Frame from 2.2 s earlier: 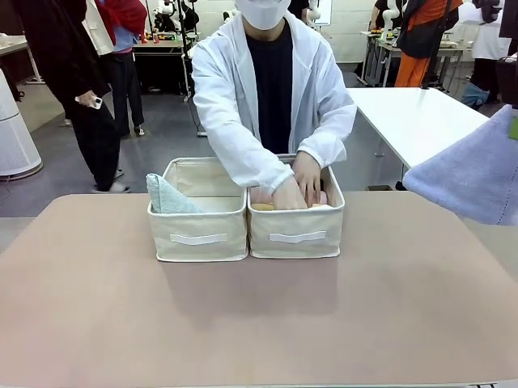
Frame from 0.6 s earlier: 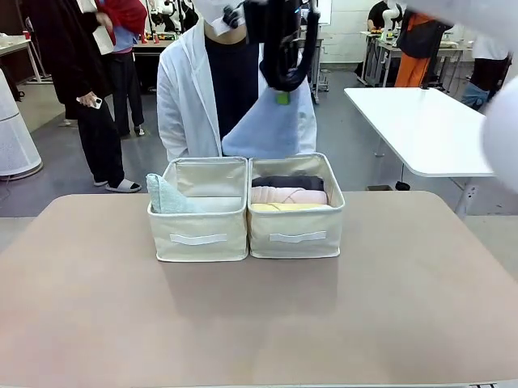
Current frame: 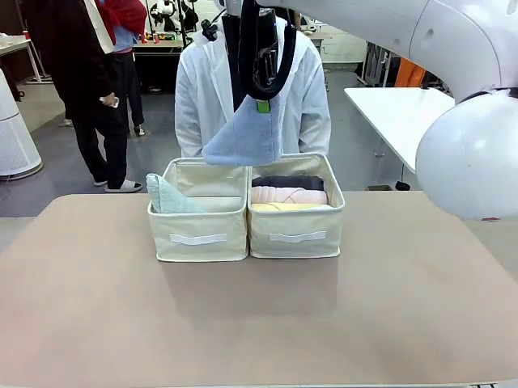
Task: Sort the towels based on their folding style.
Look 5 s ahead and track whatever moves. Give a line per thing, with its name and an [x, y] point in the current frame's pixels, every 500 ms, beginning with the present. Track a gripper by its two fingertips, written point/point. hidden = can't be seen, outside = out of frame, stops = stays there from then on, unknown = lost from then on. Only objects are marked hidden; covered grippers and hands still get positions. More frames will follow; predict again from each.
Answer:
blue triangle-folded towel: [248, 137] [238, 143] [215, 156] [213, 163] [212, 169] [213, 177] [215, 186] [217, 192] [218, 195] stops
robot's right gripper: [267, 108]/[264, 111] [262, 111]/[259, 115] [235, 129]/[233, 133] [233, 140]/[231, 144] [230, 146]/[228, 150] [231, 154]/[230, 157] [232, 162]/[231, 165] [232, 172]/[231, 176] [231, 180]/[230, 183] [234, 176]/[229, 190] [233, 175]/[229, 188]

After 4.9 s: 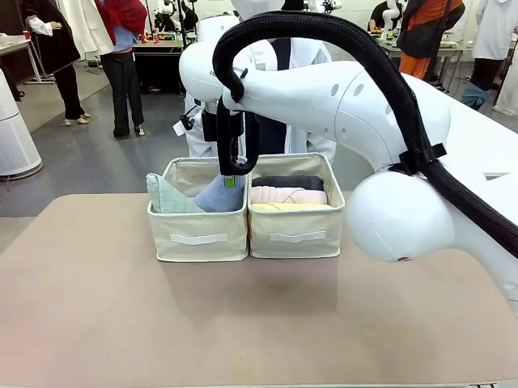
robot's right gripper: [233, 177]/[229, 188] [233, 172]/[228, 187] [231, 168]/[226, 183] [242, 142]/[233, 160] [283, 149]/[265, 167] [359, 174]/[332, 199] [459, 166]/[422, 197] [449, 159]/[414, 177] [461, 157]/[425, 178] [463, 157]/[426, 178] [467, 159]/[445, 173]

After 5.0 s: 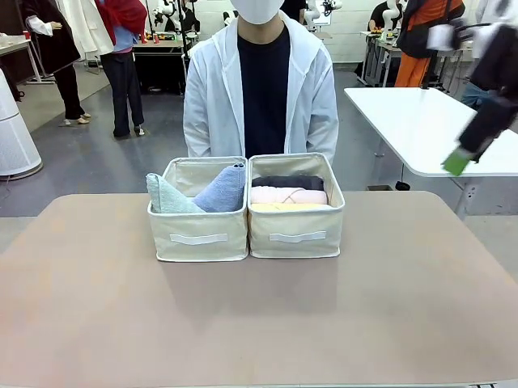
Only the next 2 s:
robot's right gripper: [467, 159]/[445, 173] outside outside outside outside

